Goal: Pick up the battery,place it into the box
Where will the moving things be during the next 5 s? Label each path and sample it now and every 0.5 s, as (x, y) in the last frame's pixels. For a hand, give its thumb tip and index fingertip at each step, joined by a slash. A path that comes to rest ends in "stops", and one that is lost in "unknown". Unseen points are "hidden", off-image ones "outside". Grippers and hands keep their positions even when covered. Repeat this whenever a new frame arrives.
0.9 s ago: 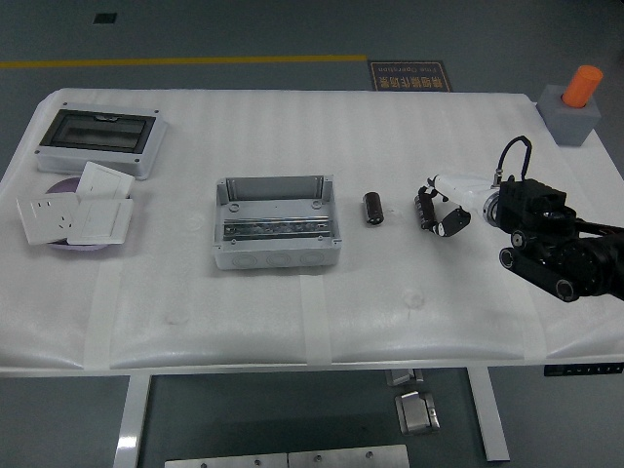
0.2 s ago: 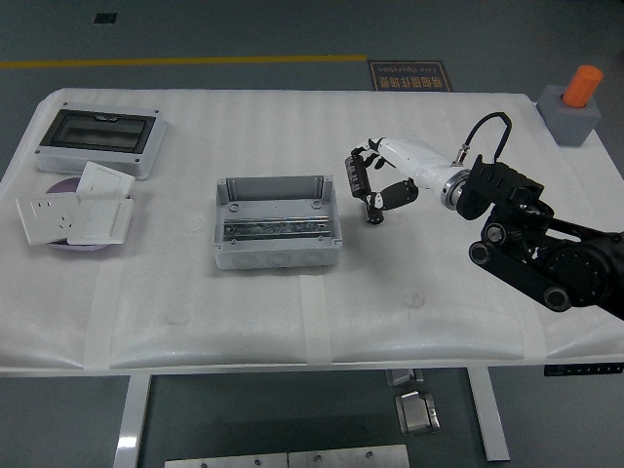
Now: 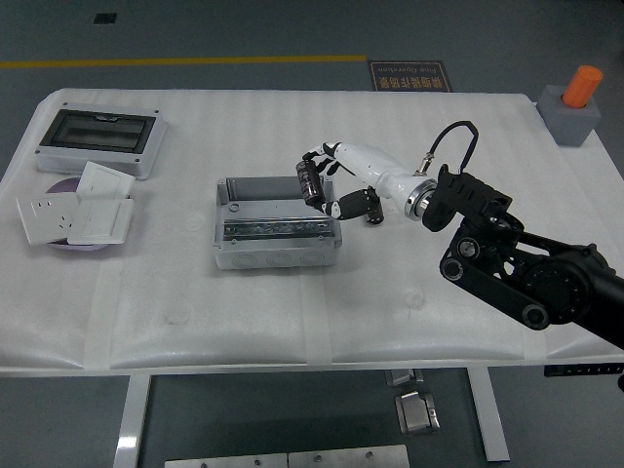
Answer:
dark cylindrical battery: (310, 183) (297, 226) (293, 237) (293, 237) (293, 237) (293, 237) (293, 237) (293, 237) (293, 237) (293, 237) (310, 237)
dark cylindrical battery: (373, 208) (373, 208) (373, 208) (373, 208) (373, 208) (373, 208) (373, 208) (369, 207) (349, 190) (293, 192) (263, 233)
white and black robot hand: (317, 206)/(304, 157) (303, 227)/(294, 163) (331, 219)/(334, 152) (358, 227)/(365, 165) (363, 237)/(367, 179) (363, 235)/(367, 182) (363, 232)/(366, 188) (368, 222)/(366, 189) (349, 208)/(346, 171) (294, 214)/(288, 171) (282, 229)/(278, 162)

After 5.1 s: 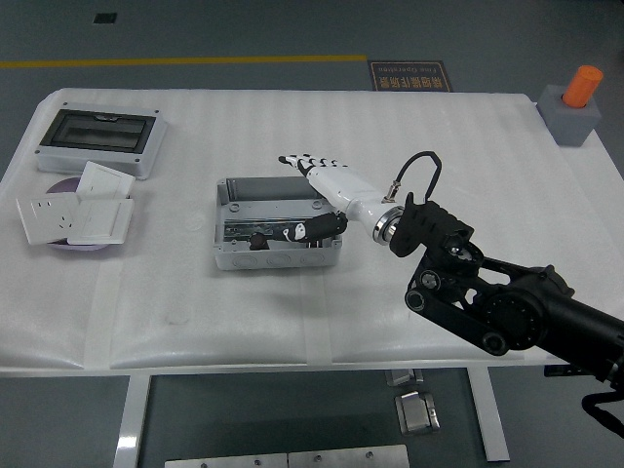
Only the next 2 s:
dark cylindrical battery: (314, 237) (301, 236) stops
white and black robot hand: (282, 232)/(279, 159) (369, 148)/(397, 70) (509, 84)/(558, 24) (528, 69)/(581, 14) (522, 66)/(573, 14)

